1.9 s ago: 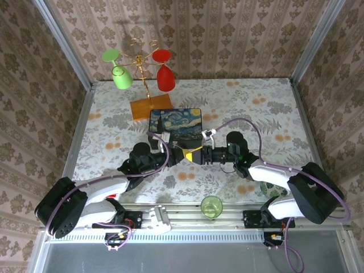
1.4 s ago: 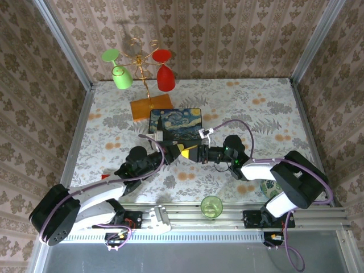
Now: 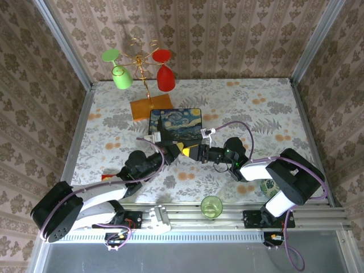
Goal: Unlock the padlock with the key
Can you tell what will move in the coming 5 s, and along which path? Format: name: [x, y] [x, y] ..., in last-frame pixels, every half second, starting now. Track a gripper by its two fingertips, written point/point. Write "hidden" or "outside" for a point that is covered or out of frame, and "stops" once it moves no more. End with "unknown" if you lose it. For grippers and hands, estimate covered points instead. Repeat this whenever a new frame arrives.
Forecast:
robot's left gripper: [182, 144]/[182, 144] [183, 143]/[183, 143] [181, 146]/[184, 146] [179, 145]/[183, 146] [185, 152]/[186, 153] [185, 153]/[186, 153] [181, 143]/[181, 143] [180, 141]/[180, 141] stops
robot's right gripper: [183, 151]/[184, 150] [183, 150]/[184, 149] [184, 149]/[184, 149] [186, 156]/[186, 156] [188, 157]/[188, 157] [187, 158]/[188, 158] [187, 149]/[188, 149] [184, 149]/[184, 149] [180, 146]/[180, 145] stops

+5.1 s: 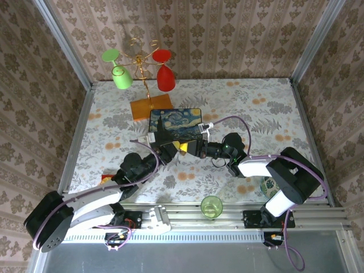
small silver key: [179, 147] [184, 157] [194, 157] [197, 161] [198, 160] [198, 160] [197, 160] [194, 158] [193, 156] [192, 153] [191, 151]
robot's left gripper: [176, 143]/[179, 143] [163, 151]/[175, 149] [166, 158]/[179, 154] [172, 154]/[182, 151] [178, 150]/[182, 148] [180, 150]/[180, 150] [180, 151]/[180, 151] [181, 149]/[181, 149] [182, 147]/[183, 147] stops
robot's right gripper: [181, 146]/[181, 146] [185, 156]/[185, 156] [196, 157]/[197, 157] [200, 161]/[200, 161] [201, 160]/[202, 160] [202, 160]/[202, 160] [200, 161]/[200, 162] [196, 159]/[196, 159] [196, 159]/[196, 159] [194, 154]/[194, 154] [194, 152]/[194, 152]

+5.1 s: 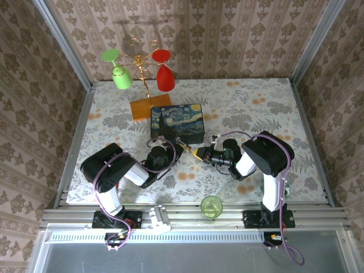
brass padlock: [185, 147] [185, 146] [184, 146] [184, 146] [183, 146] [183, 145] [182, 144] [182, 143] [183, 140] [183, 137] [184, 135]
small silver key: [191, 151] [191, 150] [190, 148] [189, 150] [188, 151] [187, 151] [185, 151] [185, 150] [187, 147] [188, 144] [189, 141]
robot's left gripper: [183, 146]/[183, 146] [183, 146]/[183, 146] [182, 145]/[183, 145] [182, 147]/[182, 146] [181, 147]/[183, 144] [182, 145]/[183, 143] [182, 145]/[183, 143] [182, 143]/[183, 142] [183, 140]/[183, 139] [185, 139]/[186, 138] [185, 134]/[186, 133]
robot's right gripper: [193, 152]/[194, 152] [193, 151]/[193, 151] [191, 149]/[192, 149] [191, 151]/[191, 151] [189, 152]/[190, 152] [188, 151]/[188, 151] [186, 152]/[186, 152] [186, 151]/[186, 151] [187, 148]/[187, 148] [190, 146]/[190, 146] [189, 142]/[189, 142]

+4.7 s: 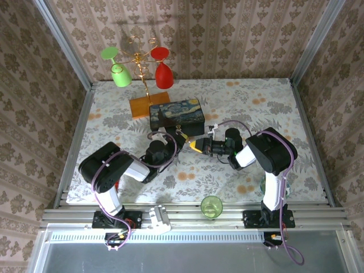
brass padlock: [184, 136] [184, 134] [183, 133] [183, 133] [182, 133] [181, 135] [180, 138] [180, 139] [181, 140] [184, 143] [187, 146]
small silver key: [189, 143] [188, 140] [188, 138] [187, 138] [187, 139] [186, 140] [186, 142] [186, 143] [186, 144] [188, 147] [190, 150]
robot's left gripper: [186, 137]/[186, 136] [185, 133]/[186, 132] [185, 133]/[185, 132] [183, 129]/[183, 128] [183, 133]/[183, 132] [184, 137]/[184, 136] [183, 139]/[184, 138] [182, 138]/[182, 137] [181, 140]/[181, 139] [186, 145]/[187, 144] [187, 145]/[187, 144]
robot's right gripper: [190, 145]/[190, 145] [189, 141]/[189, 141] [189, 140]/[189, 140] [187, 135]/[188, 136] [188, 139]/[188, 139] [188, 143]/[188, 143] [187, 144]/[188, 144] [185, 144]/[186, 144] [185, 146]/[185, 146] [187, 151]/[190, 153] [189, 151]/[191, 153]

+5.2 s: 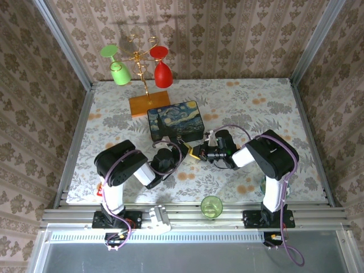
brass padlock: [187, 146] [186, 145] [185, 144] [183, 144] [183, 144] [183, 145] [182, 145] stops
small silver key: [190, 151] [188, 151] [186, 152] [184, 152] [183, 152] [183, 153] [182, 154] [178, 159] [176, 162] stops
robot's left gripper: [188, 147]/[188, 146] [188, 145]/[189, 145] [184, 144]/[188, 139] [172, 146]/[178, 141] [164, 154]/[170, 149] [158, 150]/[166, 145] [155, 152]/[164, 148] [154, 156]/[164, 151] stops
robot's right gripper: [190, 152]/[190, 152] [193, 144]/[197, 145] [192, 147]/[196, 147] [182, 146]/[188, 144] [180, 153]/[186, 151] [182, 157]/[189, 155] [181, 150]/[188, 148] [176, 154]/[183, 152] [177, 165]/[184, 164] [182, 156]/[188, 152] [185, 170]/[190, 163]

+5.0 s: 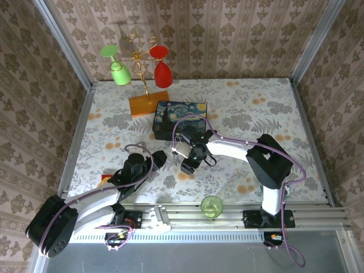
robot's left gripper: [156, 157]/[165, 153] [156, 157]/[165, 153] [156, 157]/[165, 153] [156, 157]/[165, 153] [165, 153]/[173, 152] [175, 149]/[180, 148] [173, 152]/[179, 147] [174, 156]/[180, 150] [174, 157]/[177, 152] stops
robot's right gripper: [185, 170]/[190, 162] [185, 173]/[188, 165] [186, 170]/[188, 166] [187, 168]/[187, 168] [187, 166]/[187, 166] [189, 159]/[189, 159] [186, 160]/[186, 159] [185, 159]/[186, 159] [181, 160]/[181, 160] [177, 161]/[178, 160] [176, 161]/[176, 161]

